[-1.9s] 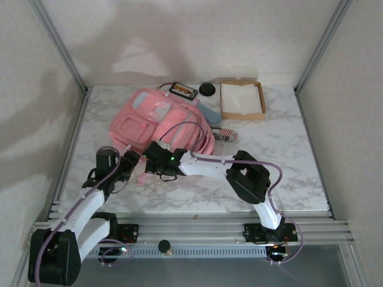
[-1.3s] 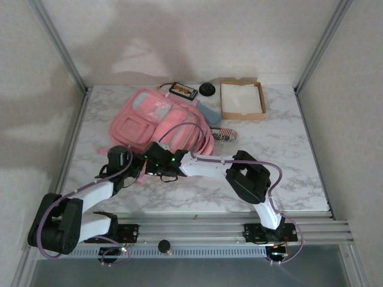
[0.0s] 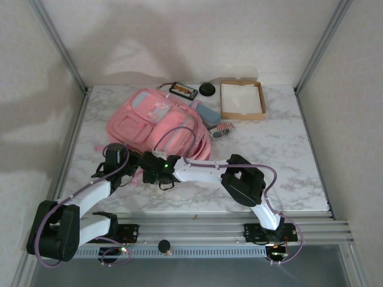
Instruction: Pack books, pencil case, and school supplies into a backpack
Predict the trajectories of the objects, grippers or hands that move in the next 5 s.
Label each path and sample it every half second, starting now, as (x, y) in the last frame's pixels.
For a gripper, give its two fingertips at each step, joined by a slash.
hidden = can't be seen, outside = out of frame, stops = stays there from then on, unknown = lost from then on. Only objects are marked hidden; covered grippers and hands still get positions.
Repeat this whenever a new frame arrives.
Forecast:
pink backpack: (158, 125) (159, 125) (160, 124) (158, 126) (156, 128) (155, 129) (155, 129) (149, 128) (144, 128) stops
robot's left gripper: (144, 153)/(144, 153) (147, 154)/(147, 154) (148, 154)/(148, 154) (142, 155)/(142, 155) (137, 157)/(142, 147) (161, 169)/(162, 161) (162, 166)/(162, 166) (137, 160)/(137, 160) (120, 153)/(126, 144) (144, 164)/(147, 153) (147, 162)/(148, 156)
robot's right gripper: (146, 175)/(156, 175) (146, 165)/(152, 166) (152, 164)/(153, 164) (173, 169)/(173, 169) (171, 170)/(171, 170) (167, 174)/(167, 174) (168, 174)/(168, 174) (188, 158)/(188, 158) (182, 160)/(182, 160) (158, 155)/(166, 147) (159, 158)/(166, 150)

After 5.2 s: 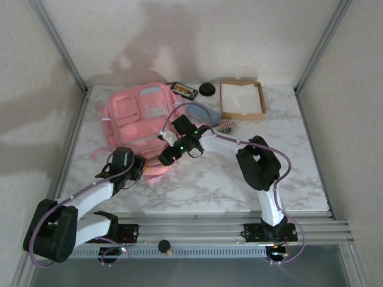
robot's left gripper: (147, 161)/(148, 158) (146, 160)/(146, 160) (144, 160)/(144, 160) (141, 160)/(141, 160) (137, 160)/(137, 160) (137, 160)/(137, 160) (137, 160)/(137, 160) (137, 160)/(137, 160) (136, 160)/(136, 160) (131, 158)/(131, 158) (122, 155)/(126, 147)
robot's right gripper: (159, 160)/(166, 151) (157, 164)/(163, 156) (158, 161)/(162, 155) (159, 161)/(161, 159) (150, 169)/(153, 165) (148, 166)/(153, 160) (144, 166)/(149, 161) (147, 164)/(151, 161) (149, 161)/(150, 160) (155, 158)/(155, 158) (162, 153)/(162, 153)

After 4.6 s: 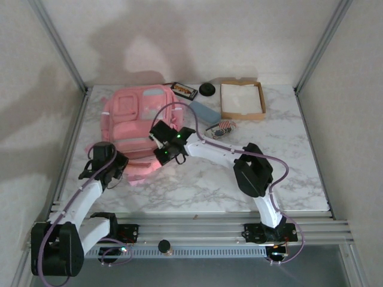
pink backpack: (140, 128) (139, 128) (138, 128) (138, 129) (141, 130) (144, 131) (146, 133) stops
robot's left gripper: (127, 156)/(127, 156) (126, 153)/(131, 145) (147, 162)/(150, 154) (151, 160)/(151, 160) (146, 160)/(146, 160) (138, 167)/(138, 167) (156, 151)/(162, 148) (172, 152)/(180, 155) (178, 151)/(185, 154) (181, 154)/(183, 155) (181, 155)/(181, 155)
robot's right gripper: (160, 154)/(161, 154) (161, 153)/(161, 153) (159, 157)/(159, 157) (158, 157)/(158, 157) (170, 148)/(170, 148) (189, 130)/(189, 130) (182, 144)/(182, 144) (184, 144)/(184, 144) (189, 143)/(189, 143) (188, 141)/(188, 141) (190, 128)/(190, 128)

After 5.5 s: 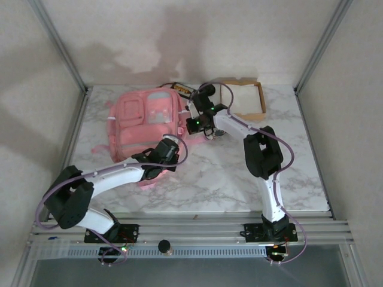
pink backpack: (147, 133) (148, 133) (148, 133) (148, 133) (148, 133) (148, 133) (148, 133) (148, 133) (148, 139) stops
blue pencil case: (205, 112) (205, 112) (205, 112) (205, 112) (205, 112) (205, 112) (205, 112) (205, 112) (207, 115) (209, 117) (212, 117)
robot's left gripper: (176, 155)/(176, 155) (155, 138)/(165, 136) (148, 146)/(157, 137) (146, 148)/(156, 137) (138, 147)/(150, 136) (135, 146)/(146, 134) (134, 146)/(145, 134) (134, 148)/(146, 136) (151, 133)/(162, 124) (170, 118)/(180, 117) (179, 118)/(186, 119)
robot's right gripper: (189, 126)/(189, 126) (183, 116)/(191, 113) (172, 122)/(179, 118) (180, 126)/(184, 118) (181, 123)/(182, 114) (178, 126)/(179, 116) (178, 125)/(179, 120) (179, 119)/(179, 119) (179, 128)/(179, 128) (179, 133)/(179, 133) (180, 134)/(180, 134)

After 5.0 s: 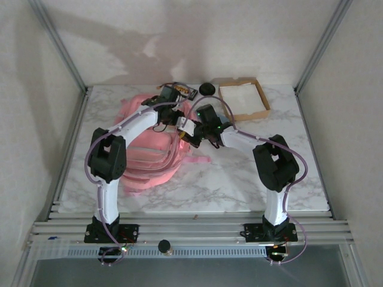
pink backpack: (151, 140) (151, 141) (151, 141) (149, 138) (146, 136) (139, 133) stops
robot's left gripper: (179, 118)/(186, 120) (179, 116)/(190, 119) (182, 117)/(190, 120) (187, 116)/(187, 116) (179, 108)/(180, 108) (154, 99)/(154, 99) (145, 105)/(154, 99) (161, 123)/(176, 121) (157, 132)/(169, 133) (150, 135)/(162, 134) (148, 151)/(159, 149)
robot's right gripper: (180, 134)/(180, 134) (180, 133)/(180, 133) (181, 133)/(181, 133) (183, 130)/(183, 130) (182, 131)/(182, 131) (173, 140)/(173, 140) (170, 146)/(170, 146) (170, 145)/(170, 145) (169, 142)/(169, 142) (168, 135)/(172, 131) (161, 134)/(173, 134)

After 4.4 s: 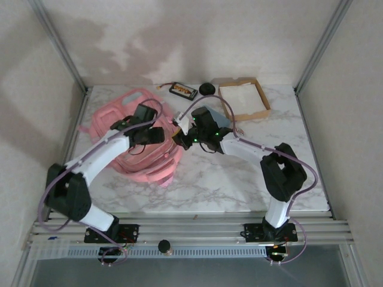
robot's left gripper: (152, 135)/(164, 134) (148, 148)/(160, 146) (143, 155)/(155, 152) (147, 158)/(158, 155) (148, 156)/(158, 153) (150, 154)/(158, 152) (161, 162)/(167, 160) (162, 151)/(169, 148) (162, 155)/(168, 153) (166, 153)/(167, 152) (160, 159)/(161, 159)
robot's right gripper: (172, 135)/(172, 134) (160, 133)/(172, 133) (163, 136)/(176, 137) (156, 136)/(167, 137) (157, 134)/(163, 134) (159, 133)/(159, 134) (158, 129)/(158, 129) (157, 130)/(157, 130) (157, 130)/(157, 130) (158, 130)/(158, 130) (165, 125)/(165, 125)

